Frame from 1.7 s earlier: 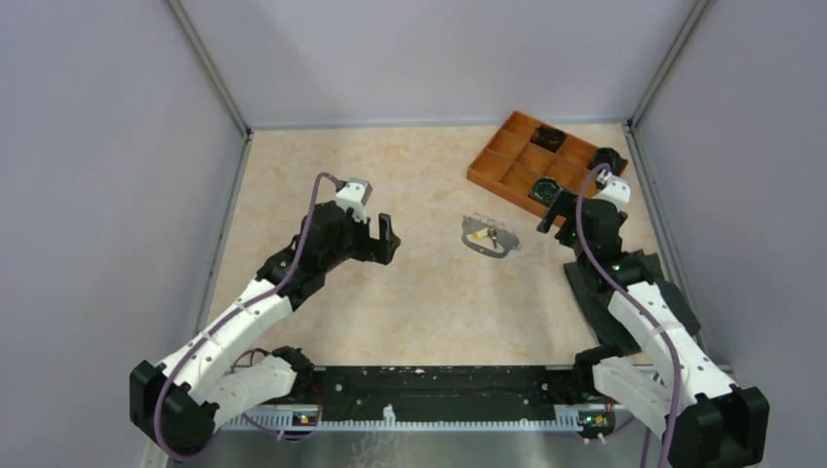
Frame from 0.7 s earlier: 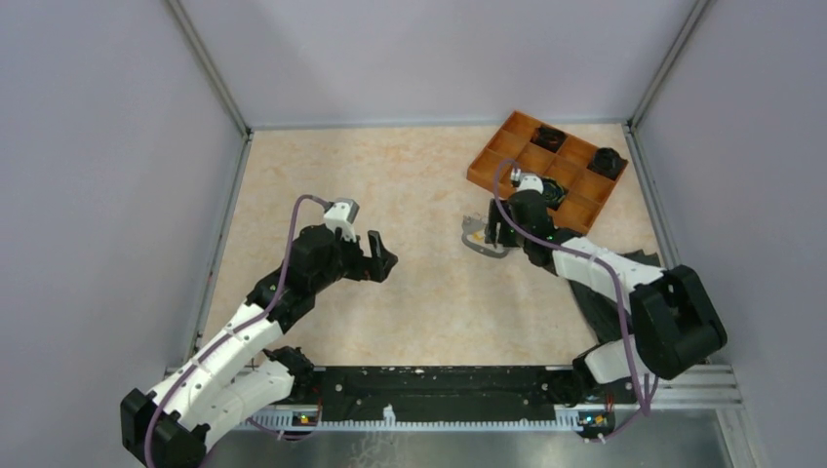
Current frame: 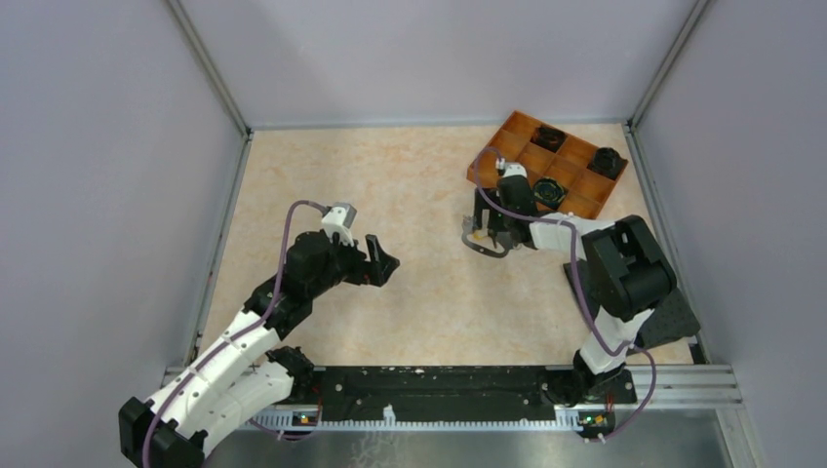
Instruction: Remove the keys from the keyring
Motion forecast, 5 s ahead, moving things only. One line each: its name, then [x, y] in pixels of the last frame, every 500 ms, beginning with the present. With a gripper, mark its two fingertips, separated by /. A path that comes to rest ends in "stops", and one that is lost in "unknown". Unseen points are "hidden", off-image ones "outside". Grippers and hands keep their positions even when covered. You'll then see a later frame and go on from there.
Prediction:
grey metal keyring plate with small rings: [490, 237] [466, 263] [452, 279] [452, 279] [450, 278] [445, 268] [434, 244] [427, 240] [420, 241] [416, 245] [413, 247]
key with yellow tag: [485, 235] [463, 263] [450, 279] [449, 279] [447, 280] [444, 272] [443, 250] [438, 247] [434, 250] [430, 254] [425, 255]
robot's left gripper: [367, 255]/[397, 261] [368, 260]/[398, 263] [384, 271]/[410, 270] [385, 272]/[410, 270] [385, 274]/[410, 271] [384, 269]/[407, 268] [380, 239]/[399, 251] [379, 231]/[398, 255] [394, 239]/[406, 268] [398, 239]/[407, 262] [403, 242]/[409, 256]
robot's right gripper: [474, 219]/[505, 219] [444, 271]/[475, 270] [461, 255]/[473, 257] [458, 256]/[465, 258] [459, 253]/[460, 253] [442, 252]/[443, 252] [436, 231]/[436, 231] [428, 210]/[428, 210] [426, 216]/[426, 216] [417, 223]/[417, 223] [415, 224]/[415, 224]

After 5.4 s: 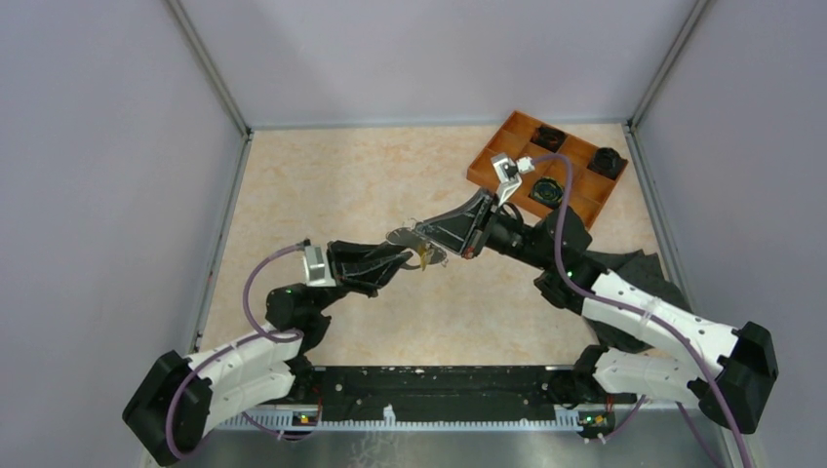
grey metal keyring plate with small rings: [413, 248] [402, 237] [406, 290] [410, 307] [415, 303] [416, 297] stops
key with yellow tag: [424, 256] [423, 244] hidden hidden hidden [434, 309] stops
robot's left gripper: [409, 244]/[411, 249] [404, 228]/[404, 228] [410, 283]/[410, 283] [417, 300]/[417, 300] [423, 290]/[423, 290] [424, 284]/[424, 284] stops
robot's right gripper: [415, 225]/[415, 225] [431, 241]/[449, 227] [445, 265]/[470, 247] [459, 301]/[471, 276] [445, 331]/[454, 299] [438, 322]/[449, 288] [433, 317]/[445, 283] [427, 314]/[436, 287] [429, 308]/[433, 294] stops

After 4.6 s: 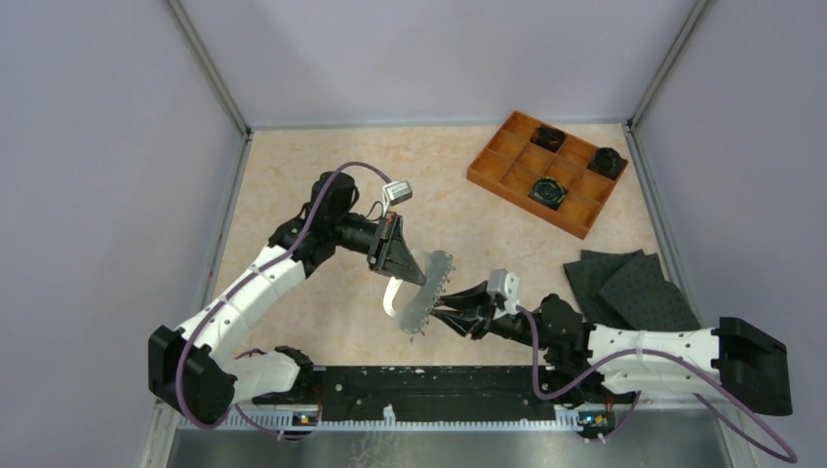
grey metal keyring plate with small rings: [417, 292] [417, 291] [417, 291] [417, 291] [414, 291] [411, 289] [403, 287] stops
robot's left gripper: [425, 280]/[425, 280] [426, 278]/[426, 278] [425, 279]/[425, 279] [423, 279]/[423, 279] [421, 280]/[421, 280] [418, 278]/[418, 278] [409, 279]/[409, 279] stops

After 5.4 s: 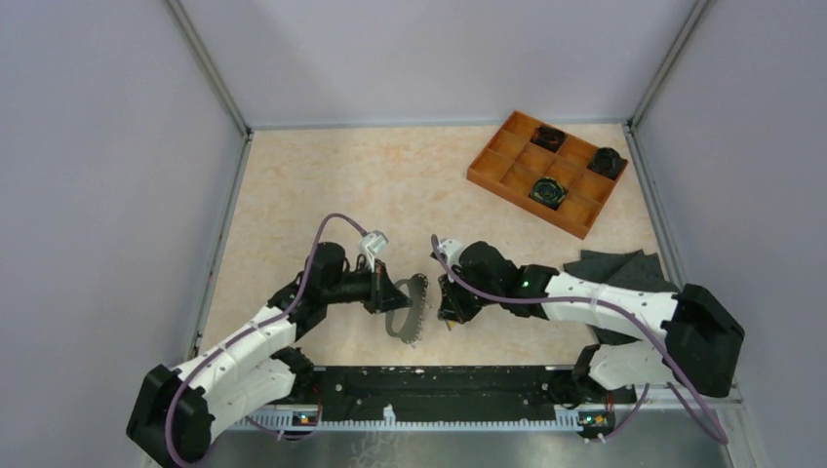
grey metal keyring plate with small rings: [407, 308] [425, 317] [434, 323] [435, 346] [433, 337] [439, 335] [439, 340] [439, 340] [439, 338] stops
robot's left gripper: [411, 300]/[411, 300] [409, 308]/[411, 309] [403, 280]/[409, 283] [417, 270]/[420, 275] [428, 294]/[427, 300] [436, 308]/[435, 315] [442, 318]/[439, 326] [447, 322]/[443, 329] [445, 326]/[444, 328] [444, 323]/[444, 323] [450, 311]/[450, 311]
robot's right gripper: [440, 314]/[440, 313] [446, 315]/[446, 314] [440, 297]/[440, 296] [434, 324]/[434, 323] [437, 327]/[437, 326] [439, 325]/[439, 325] [441, 326]/[441, 325] [443, 324]/[443, 323] [444, 319]/[444, 318] [447, 314]/[447, 313] [457, 307]/[457, 306]

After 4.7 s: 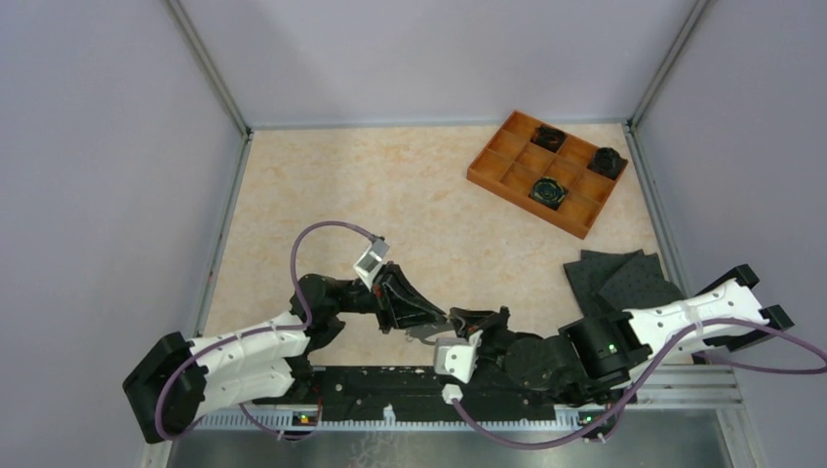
grey metal keyring plate with small rings: [438, 332] [440, 332] [442, 332] [440, 326] [438, 319] [434, 312] [432, 307] [430, 304] stops
robot's left gripper: [446, 317]/[446, 317] [451, 310]/[451, 310] [453, 309]/[453, 309] [451, 302]/[451, 302] [444, 293]/[444, 293] [440, 289]/[440, 289] [442, 286]/[442, 286] [441, 283]/[441, 283] [438, 281]/[438, 281] stops
robot's right gripper: [451, 310]/[451, 309] [460, 308]/[460, 307] [460, 315]/[460, 314] [459, 305]/[459, 305] [454, 295]/[454, 294] [451, 291]/[451, 290] [454, 287]/[454, 286] [453, 284]/[453, 284] [448, 290]/[448, 289] stops

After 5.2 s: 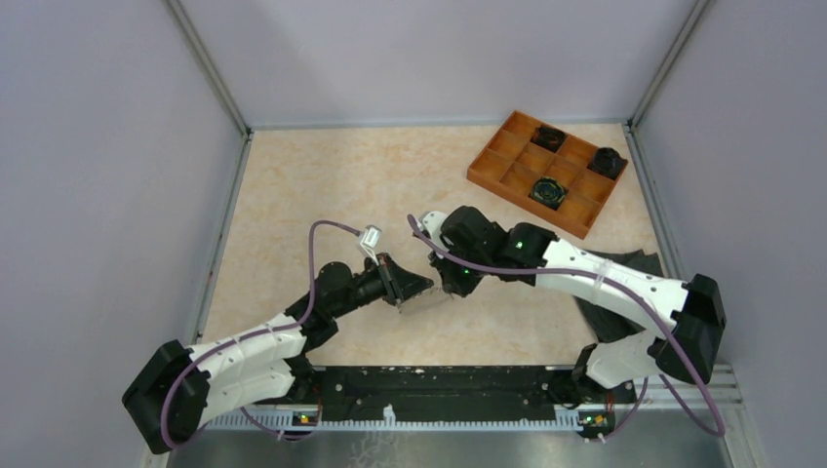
grey metal keyring plate with small rings: [425, 299] [424, 297] [422, 297] [421, 296] [423, 284] [428, 276] [431, 281] [433, 296] [431, 315] [432, 330] [434, 330]
key with yellow tag: hidden hidden hidden hidden [430, 274] [432, 275] [437, 276] [443, 290] [447, 308] stops
robot's left gripper: [431, 279]/[431, 279] [432, 279]/[432, 279] [428, 276]/[428, 276] [426, 274]/[426, 274] [421, 265]/[425, 266] [389, 238]/[405, 250] [396, 242]/[406, 257] [386, 245]/[393, 272] [407, 249]/[404, 278] [441, 284]/[431, 308] [443, 293]/[433, 312]
robot's right gripper: [445, 288]/[445, 288] [443, 285]/[444, 285] [440, 284]/[440, 284] [437, 281]/[438, 281] [432, 275]/[432, 274] [428, 260]/[429, 260] [427, 264]/[427, 264] [439, 282]/[439, 281] [443, 311]/[443, 310] stops

